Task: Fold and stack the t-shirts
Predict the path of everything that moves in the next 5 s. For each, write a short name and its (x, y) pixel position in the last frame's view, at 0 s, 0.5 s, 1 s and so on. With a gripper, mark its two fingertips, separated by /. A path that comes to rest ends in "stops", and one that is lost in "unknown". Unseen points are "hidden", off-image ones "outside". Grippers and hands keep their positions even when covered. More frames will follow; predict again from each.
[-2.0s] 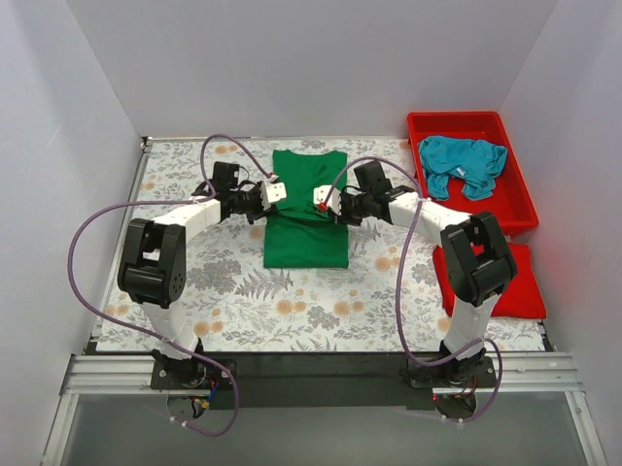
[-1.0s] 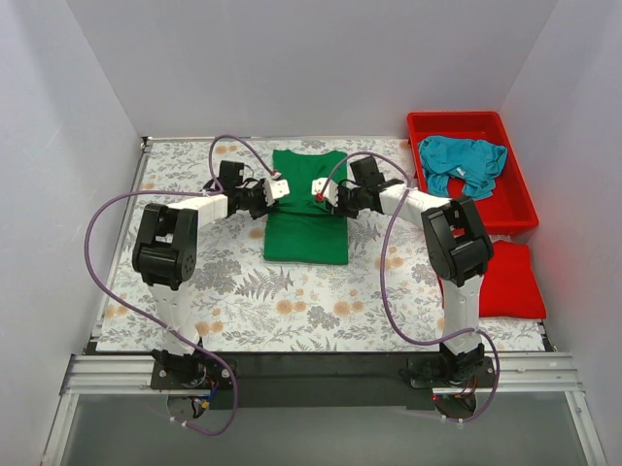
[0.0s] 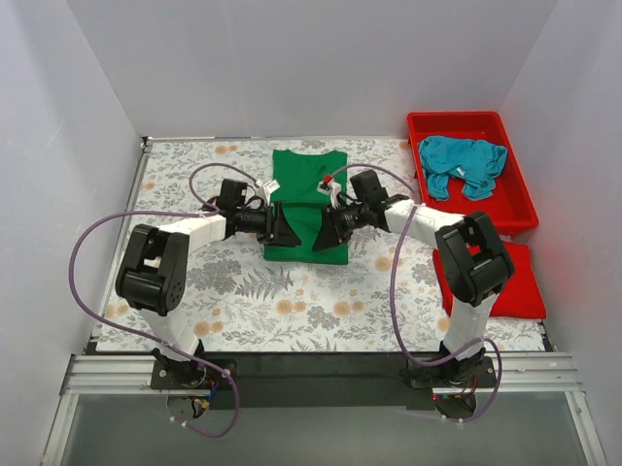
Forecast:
green t-shirt: (307, 207) (303, 210) (302, 211) (302, 211) (302, 211) (302, 211) (302, 211) (304, 204) (304, 205) (303, 259) (302, 266)
robot's left gripper: (296, 244)/(302, 242) (282, 262)/(286, 256) (268, 242)/(274, 245) (262, 242)/(266, 257) (268, 256)/(269, 271) (268, 263)/(268, 265) (268, 263)/(268, 265) (270, 250)/(270, 252) (268, 219)/(269, 221) (258, 271)/(258, 274) (263, 237)/(263, 239)
robot's right gripper: (313, 248)/(315, 247) (329, 267)/(331, 268) (340, 251)/(345, 245) (325, 260)/(328, 245) (331, 267)/(332, 251) (331, 273)/(332, 258) (329, 272)/(329, 265) (334, 261)/(334, 261) (337, 225)/(337, 225) (345, 275)/(345, 275) (342, 239)/(342, 239)

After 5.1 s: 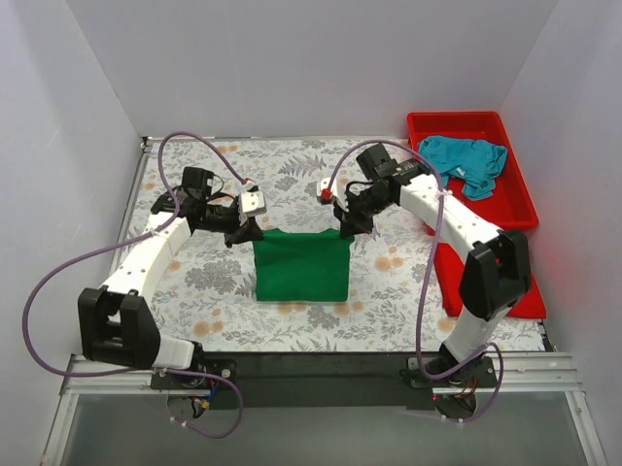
green t-shirt: (302, 266) (303, 255) (304, 245) (304, 245) (304, 245) (304, 245) (304, 245) (304, 245) (304, 245) (305, 246) (309, 249)
robot's left gripper: (263, 235)/(263, 237) (266, 220)/(266, 222) (266, 213)/(267, 216) (254, 196)/(261, 197) (289, 270)/(298, 263) (276, 271)/(282, 261) (300, 231)/(313, 244) (331, 270)/(334, 286) (349, 272)/(350, 281) (351, 274)/(351, 276) (355, 271)/(356, 273)
robot's right gripper: (341, 236)/(341, 236) (337, 221)/(337, 221) (335, 210)/(336, 207) (346, 192)/(355, 183) (318, 264)/(327, 264) (336, 266)/(343, 271) (359, 243)/(372, 243) (381, 235)/(397, 241) (379, 240)/(394, 249) (371, 249)/(384, 261) (346, 244)/(358, 256)

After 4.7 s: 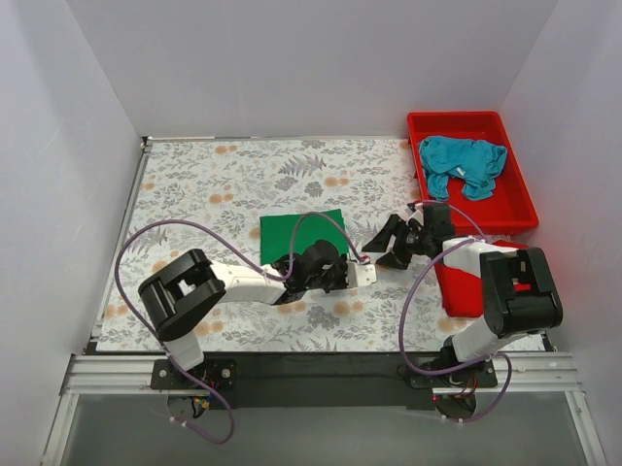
green t-shirt: (305, 247) (311, 250) (313, 255) (314, 259) (322, 262) (352, 267) (401, 267) (431, 267) (461, 266) (475, 270) (480, 273)
robot's left gripper: (352, 272)/(352, 274) (355, 271)/(356, 273) (358, 271)/(358, 273) (352, 279)/(352, 281) (347, 278)/(348, 291) (323, 266)/(328, 285) (312, 271)/(317, 289) (308, 276)/(313, 294) (305, 279)/(310, 297) stops
robot's right gripper: (363, 248)/(376, 260) (342, 246)/(354, 259) (330, 243)/(338, 253) (325, 250)/(332, 260) (331, 260)/(331, 260) (373, 265)/(373, 265) (418, 256)/(418, 256) (460, 258)/(460, 258) (478, 256)/(478, 256) (491, 259)/(491, 259) (504, 265)/(504, 265)

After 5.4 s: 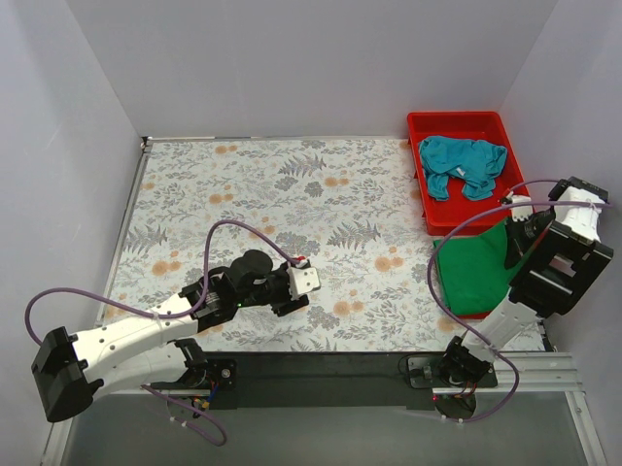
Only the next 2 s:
robot's left gripper: (305, 281)/(310, 300) (304, 281)/(309, 301) (298, 272)/(307, 296) (266, 232)/(286, 238) (237, 245)/(262, 242)
robot's right gripper: (508, 266)/(508, 266) (507, 268)/(532, 262) (517, 258)/(549, 247) (435, 203)/(459, 183) (377, 282)/(395, 263)

